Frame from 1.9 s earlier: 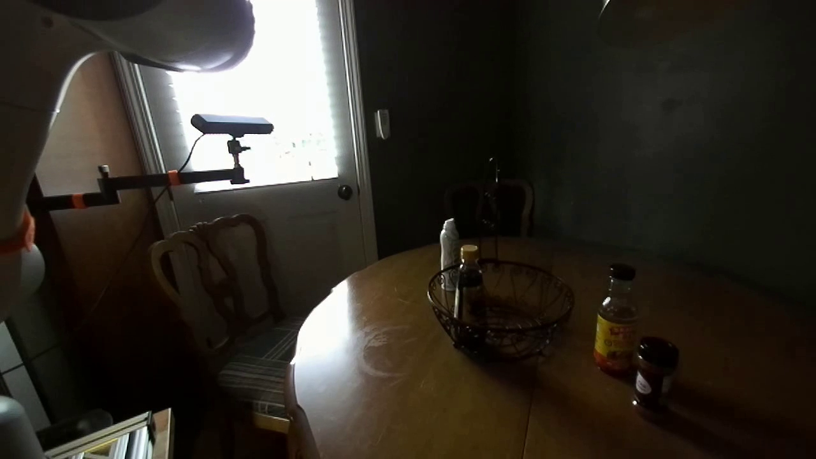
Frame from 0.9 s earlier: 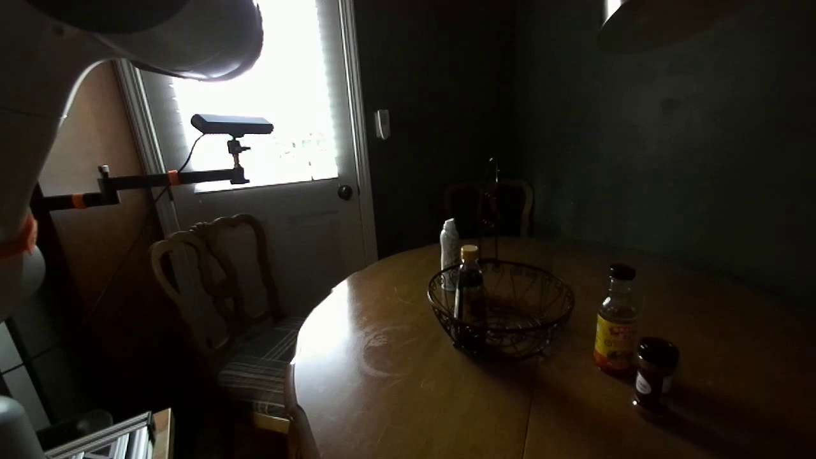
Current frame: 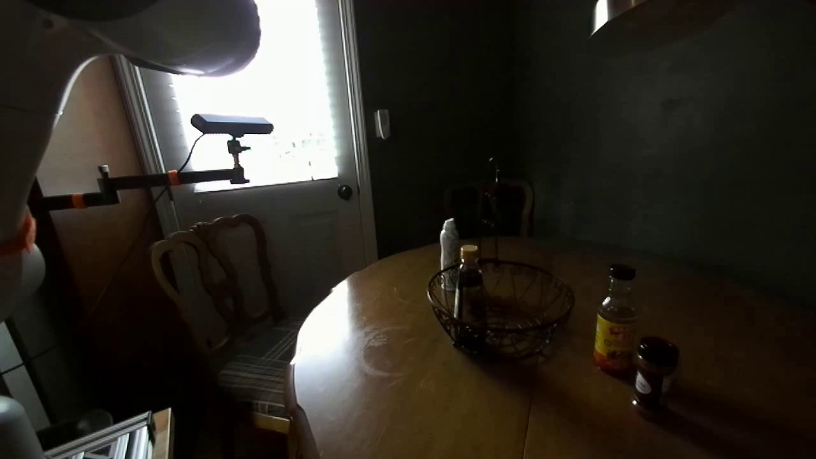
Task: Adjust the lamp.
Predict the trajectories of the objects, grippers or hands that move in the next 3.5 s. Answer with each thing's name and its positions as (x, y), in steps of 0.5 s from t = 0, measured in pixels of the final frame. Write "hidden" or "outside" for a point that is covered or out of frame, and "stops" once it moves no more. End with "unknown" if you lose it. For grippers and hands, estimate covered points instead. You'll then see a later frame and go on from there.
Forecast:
brass pendant lamp: (667, 19) (658, 18) (646, 18) stops

